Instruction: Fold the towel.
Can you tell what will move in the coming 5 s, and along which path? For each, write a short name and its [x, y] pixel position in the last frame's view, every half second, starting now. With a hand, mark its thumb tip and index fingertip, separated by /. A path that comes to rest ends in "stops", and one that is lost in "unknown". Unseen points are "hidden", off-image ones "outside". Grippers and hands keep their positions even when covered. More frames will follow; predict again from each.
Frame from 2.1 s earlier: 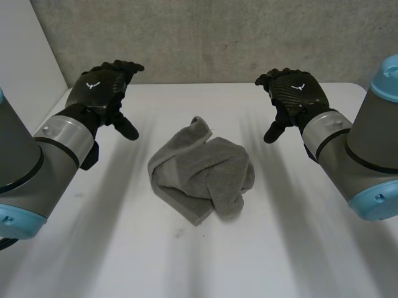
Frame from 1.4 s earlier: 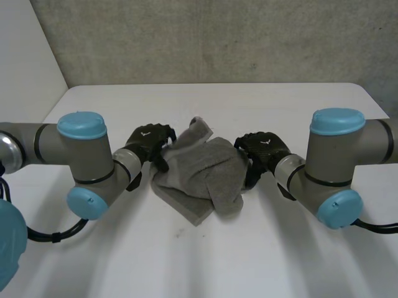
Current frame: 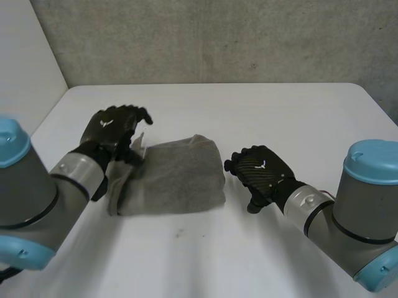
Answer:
grey towel: [168, 178] [167, 178] [164, 175] [157, 163] [149, 161] [148, 164] [152, 177] [192, 87] [206, 155] [202, 160] [171, 138]
left robot hand: [140, 162]/[150, 122] [132, 164]/[142, 132] [124, 155]/[133, 132] [120, 117]/[130, 100] [136, 121]/[154, 92] [123, 112]/[139, 86] [134, 133]/[152, 109] [120, 50]/[128, 36] [114, 120]/[122, 109] [104, 122]/[113, 110] [101, 65]/[109, 55]
right robot hand: [251, 210]/[226, 167] [251, 211]/[226, 167] [252, 199]/[228, 154] [243, 155]/[226, 114] [192, 172]/[181, 155] [190, 158]/[167, 114] [180, 163]/[167, 143] [296, 22]/[287, 6] [211, 206]/[188, 172] [262, 168]/[243, 122] [249, 209]/[238, 164]

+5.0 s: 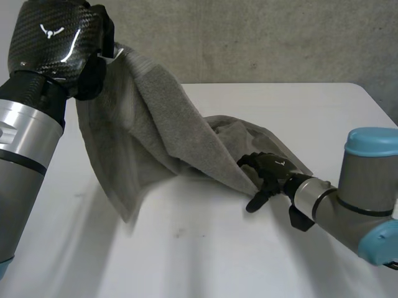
grey towel: [171, 138] [160, 137] [188, 158] [208, 137] [198, 71] [202, 145] [201, 145] [200, 145] [199, 145] [199, 144] [206, 148]
left robot hand: [101, 65]/[109, 55] [88, 63]/[96, 53] [104, 104]/[112, 94] [103, 102]/[111, 95] [77, 61]/[85, 57] [96, 152]/[101, 140] [87, 149]/[93, 137] [79, 146]/[84, 134] [74, 145]/[79, 132] [74, 145]/[80, 133] [83, 155]/[88, 142]
right robot hand: [249, 209]/[238, 164] [280, 135]/[276, 123] [286, 136]/[281, 123] [295, 108]/[289, 93] [297, 86]/[286, 68] [281, 183]/[262, 164] [288, 183]/[271, 162] [295, 184]/[280, 160] [299, 180]/[286, 156] [297, 170]/[286, 149] [319, 174]/[308, 159]

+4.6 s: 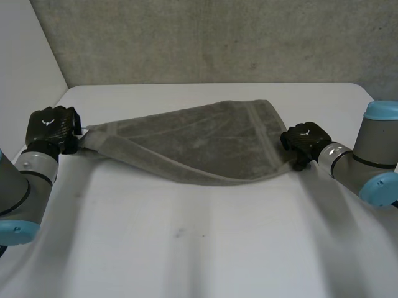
grey towel: [199, 143] [208, 150] [219, 162] [231, 177] [224, 170] [222, 168] [222, 168] [224, 170] [225, 174] [227, 177] [228, 178]
left robot hand: [74, 145]/[80, 133] [85, 157]/[90, 145] [91, 168]/[98, 157] [95, 179]/[103, 168] [102, 161]/[108, 145] [113, 163]/[122, 121] [117, 171]/[129, 117] [119, 173]/[131, 117] [120, 174]/[132, 118] [120, 175]/[133, 118] [148, 175]/[165, 116]
right robot hand: [297, 168]/[286, 148] [325, 176]/[313, 161] [349, 180]/[336, 169] [371, 182]/[357, 171] [340, 150]/[326, 129] [323, 137]/[308, 99] [338, 182]/[324, 148] [298, 196]/[282, 167] [245, 202]/[224, 177] [191, 209]/[166, 188] [249, 203]/[232, 186]

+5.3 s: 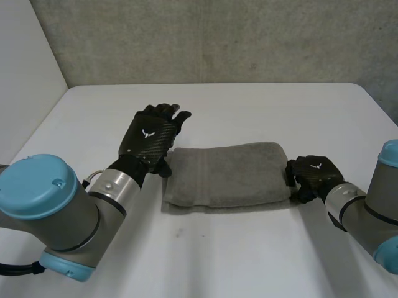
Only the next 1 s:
grey towel: [228, 178] [210, 178] [196, 182]
left robot hand: [169, 174]/[190, 114] [149, 174]/[165, 114] [145, 163]/[154, 101]
right robot hand: [301, 199]/[290, 184] [248, 160]/[238, 135] [190, 190]/[162, 136]

